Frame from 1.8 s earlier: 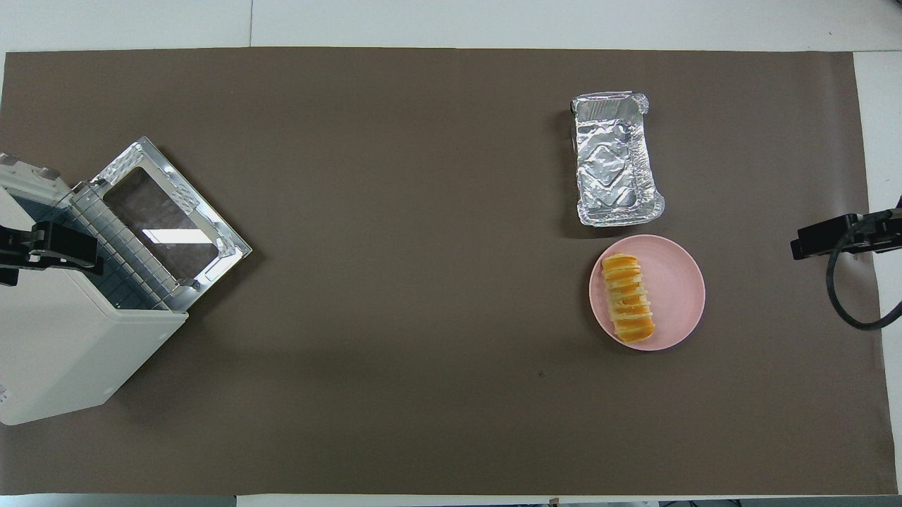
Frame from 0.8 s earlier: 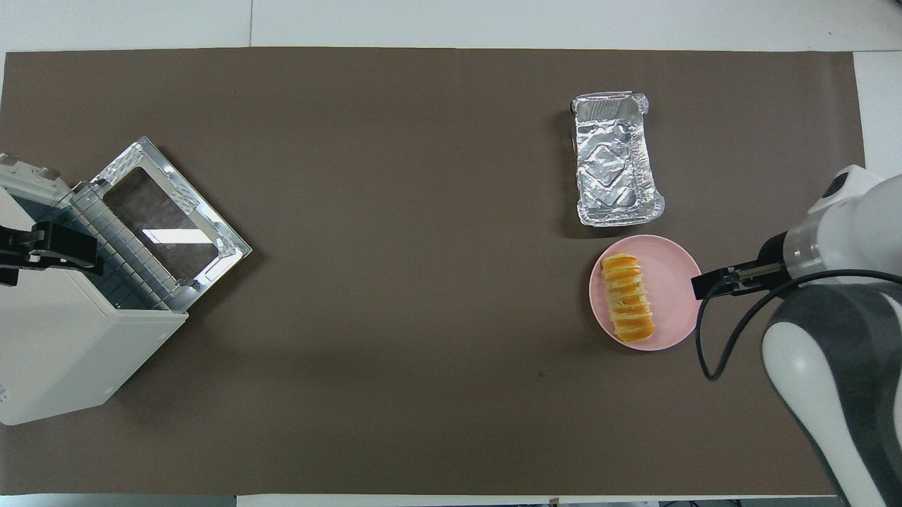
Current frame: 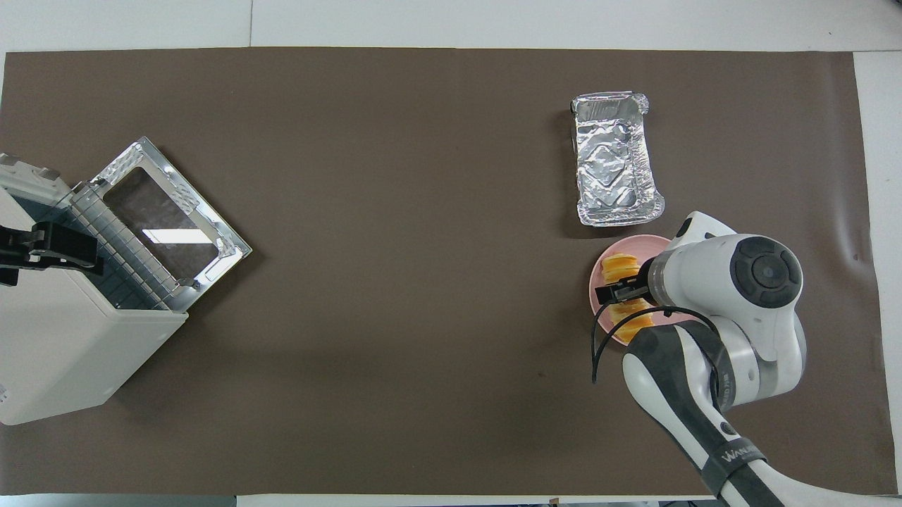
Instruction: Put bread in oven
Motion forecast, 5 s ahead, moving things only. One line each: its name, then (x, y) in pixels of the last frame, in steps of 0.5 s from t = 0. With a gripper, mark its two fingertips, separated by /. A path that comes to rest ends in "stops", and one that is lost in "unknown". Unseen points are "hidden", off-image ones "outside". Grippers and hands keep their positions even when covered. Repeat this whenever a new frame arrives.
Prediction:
golden ridged bread: (629, 297) (626, 297) (629, 290) (659, 224) (639, 178) (617, 166) (615, 172) (613, 173) (613, 173) (619, 179) (575, 193)
aluminium foil tray: (616, 159) (616, 159) (616, 159) (616, 159) (616, 159) (616, 159) (619, 159) (618, 159) (619, 158) (625, 164) (579, 176)
robot's right gripper: (656, 276)/(607, 290) (637, 279)/(601, 290) (627, 278)/(617, 281) (660, 216)/(652, 218) (639, 152)/(632, 154) (616, 153)/(610, 156) (641, 151)/(607, 160) (679, 133)/(629, 145) (670, 140)/(637, 152) (653, 147)/(652, 147) (635, 149)/(634, 150)

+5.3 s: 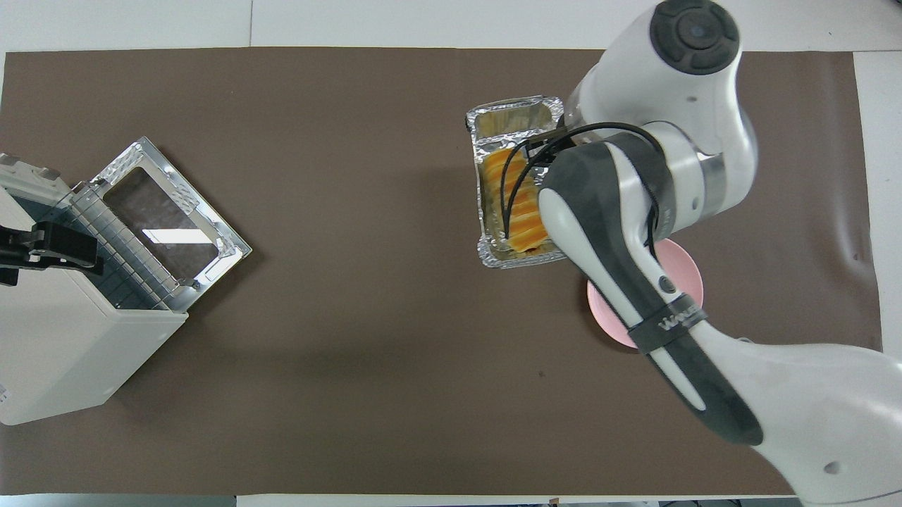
golden ridged bread: (517, 200) (384, 251) (395, 259) (395, 259) (395, 259) (395, 259) (395, 259) (394, 258) (383, 247) (282, 213) (152, 221)
aluminium foil tray: (520, 182) (385, 239) (397, 246) (397, 246) (397, 246) (397, 246) (397, 246) (396, 245) (380, 236) (271, 207) (142, 215)
robot's left gripper: (93, 265)/(12, 276) (93, 265)/(12, 276) (93, 265)/(12, 276) (95, 264)/(14, 274) (279, 215)/(205, 228) (451, 202)/(396, 215) (440, 239)/(412, 245) (448, 262)/(427, 266) (425, 254)/(425, 255) (321, 187)/(320, 188) (185, 193)/(185, 193)
robot's right gripper: (556, 161)/(555, 161) (425, 218)/(424, 218) (432, 228)/(428, 228) (490, 210)/(443, 212) (663, 166)/(600, 173) (789, 180)/(720, 190) (867, 252)/(786, 261) (887, 244)/(810, 245) (895, 232)/(816, 237) stops

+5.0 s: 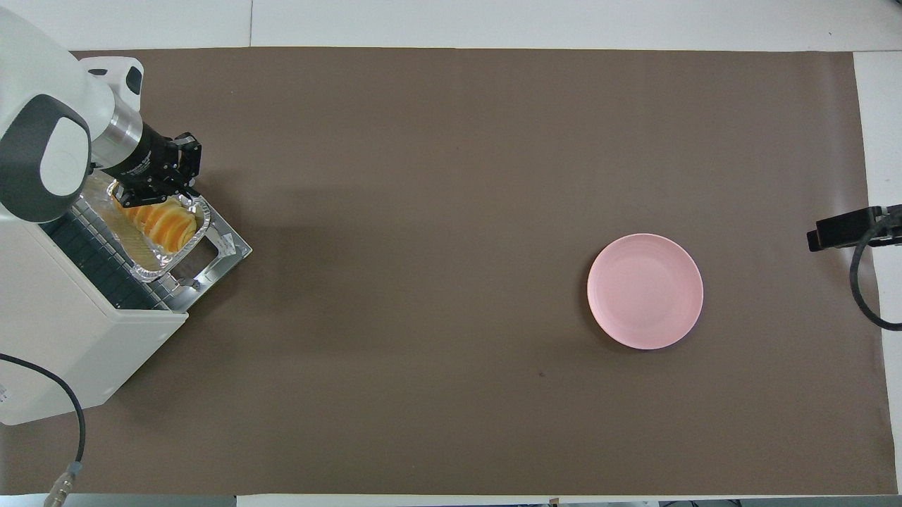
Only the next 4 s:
golden ridged bread: (156, 218) (106, 242) (93, 256) (92, 258) (102, 250) stops
aluminium foil tray: (147, 213) (97, 233) (85, 245) (83, 246) (92, 236) stops
robot's left gripper: (191, 190)/(190, 191) (137, 214)/(137, 214) (124, 232)/(124, 232) (122, 233)/(121, 235) (120, 209)/(93, 230) (91, 163)/(38, 202) (60, 183)/outside (16, 254)/outside (74, 252)/outside

